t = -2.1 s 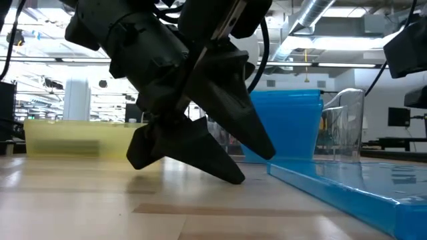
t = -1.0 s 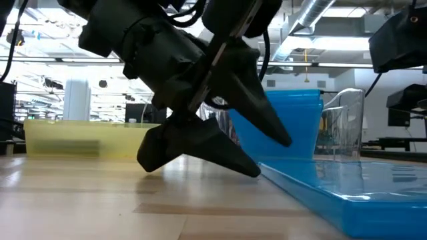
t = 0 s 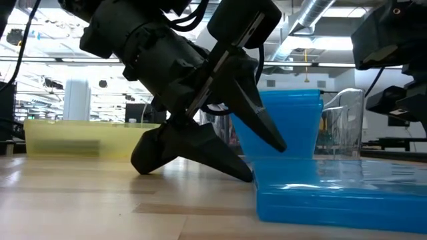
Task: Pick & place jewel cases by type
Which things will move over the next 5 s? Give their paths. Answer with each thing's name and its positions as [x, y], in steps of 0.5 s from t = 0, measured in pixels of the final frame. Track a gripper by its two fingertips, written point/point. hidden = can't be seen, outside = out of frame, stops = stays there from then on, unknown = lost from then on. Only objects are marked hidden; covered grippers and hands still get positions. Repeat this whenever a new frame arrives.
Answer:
translucent blue plastic case: [347, 187] [349, 130] [339, 105] [306, 126] [281, 121] [213, 80] [191, 3] [194, 0] [184, 0] [183, 0] [227, 0]
robot's left gripper: [261, 176]/[290, 149] [336, 92]/[365, 47] [334, 91]/[365, 46] [316, 112]/[318, 110] [288, 119]/[290, 117] [218, 90]/[218, 89] [198, 4]/[198, 4] outside outside [176, 11]/[176, 11] outside
robot's right gripper: [409, 187]/[409, 187] [375, 177]/[375, 177] [367, 174]/[367, 174] [381, 175]/[381, 175] outside outside [417, 58]/[417, 58] [410, 66]/[410, 66] [409, 64]/[409, 64] [382, 72]/[382, 72] [386, 53]/[386, 53]

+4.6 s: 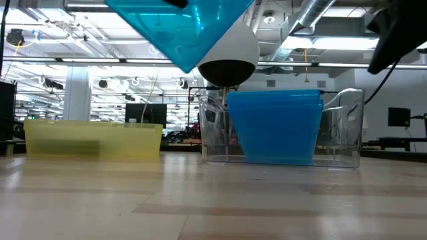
translucent blue plastic case: [183, 0] [237, 0] [250, 0] [259, 22] [263, 39] [262, 36] [266, 35] [274, 40] [282, 44] [285, 61] [285, 86]
robot's left gripper: [185, 6]/[185, 6] outside outside [267, 31]/[267, 31] [267, 45]/[267, 45] [268, 46]/[267, 47] [269, 47]/[268, 48] [280, 54]/[279, 56] [280, 59]/[276, 62] [275, 65]/[274, 66] [275, 68]/[273, 68]
robot's right gripper: [375, 72]/[375, 72] [390, 41]/[390, 41] [399, 16]/[399, 16] [376, 24]/[376, 24] [353, 35]/[353, 35] [346, 39]/[346, 39] stops

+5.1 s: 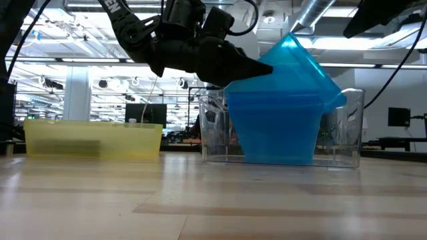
translucent blue plastic case: [285, 91] [282, 99] [282, 100] [282, 97] [282, 87] [284, 77] [287, 67] [297, 51] [290, 40] [286, 48] [293, 71]
translucent blue plastic case: [276, 126] [276, 126] [282, 124] [292, 120] stops
clear plastic bin: [281, 129] [281, 129] [283, 128] [286, 127] [286, 127] [286, 127] [286, 127] [286, 127] [286, 127] [287, 127] [290, 126]
robot's left gripper: [275, 68]/[273, 68] [272, 76]/[271, 77] [273, 73]/[273, 73] [272, 65]/[272, 65] [273, 57]/[273, 57] [275, 40]/[275, 40] [274, 42]/[275, 42] [260, 29]/[262, 28] [229, 35]/[230, 33] [204, 57]/[203, 56] [195, 61]/[193, 60]
robot's right gripper: [345, 37]/[345, 37] [346, 37]/[346, 37] [344, 40]/[344, 40] [327, 50]/[327, 50] [325, 55]/[325, 56] [309, 61]/[309, 63] [308, 59]/[308, 59] [315, 31]/[315, 32] [316, 14]/[315, 15] [297, 28]/[297, 29] [301, 51]/[301, 51]

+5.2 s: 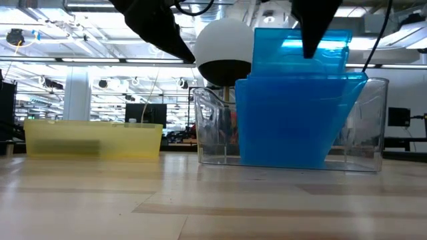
translucent blue plastic case: [299, 79] [302, 93] [301, 109] [301, 111] [301, 113] [301, 113] [293, 114] [267, 117] [263, 117] [257, 118] [250, 118]
translucent blue plastic case: [292, 119] [282, 122] [282, 123] [282, 123] [282, 123] [282, 123] [282, 123] [281, 122] [281, 122] [273, 122] [262, 122]
clear plastic bin: [290, 126] [290, 126] [290, 126] [290, 126] [290, 126] [290, 126] [290, 126] [290, 126] [290, 126] [285, 126] [277, 125]
robot's right gripper: [308, 59]/[308, 59] [315, 62]/[313, 62] [313, 61]/[308, 63] [323, 39]/[315, 51] [365, 56]/[364, 57] [373, 78]/[373, 78] [365, 98]/[365, 98] [329, 103]/[329, 103] [338, 103]/[338, 103] [339, 104]/[339, 104] [318, 110]/[318, 110]

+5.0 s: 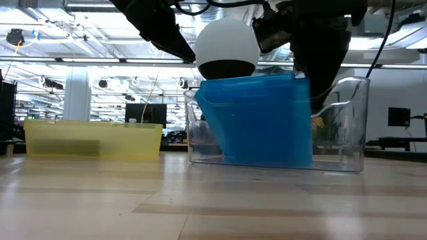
robot's left gripper: [195, 61]/[194, 58] [195, 60]/[194, 58] [196, 59]/[196, 55] [213, 33]/[213, 24] [221, 20]/[223, 9] [220, 19]/[224, 5] [217, 27]/[222, 11] [217, 27]/[222, 11] [220, 21]/[221, 3] [164, 59]/[159, 44] [130, 55]/[120, 41]
robot's right gripper: [318, 110]/[318, 110] [325, 107]/[325, 107] [325, 53]/[325, 53] [356, 24]/[356, 24] outside outside outside [402, 0]/[402, 0] [363, 39]/[363, 39] [359, 43]/[359, 43] [359, 43]/[359, 43]

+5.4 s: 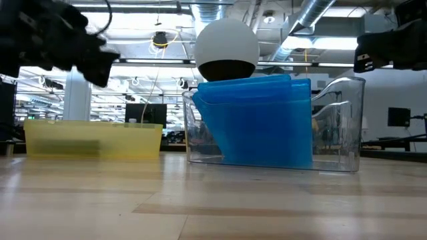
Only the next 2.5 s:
robot's left gripper: [119, 51]/[105, 39] [111, 72]/[101, 63] [109, 62]/[99, 56] stops

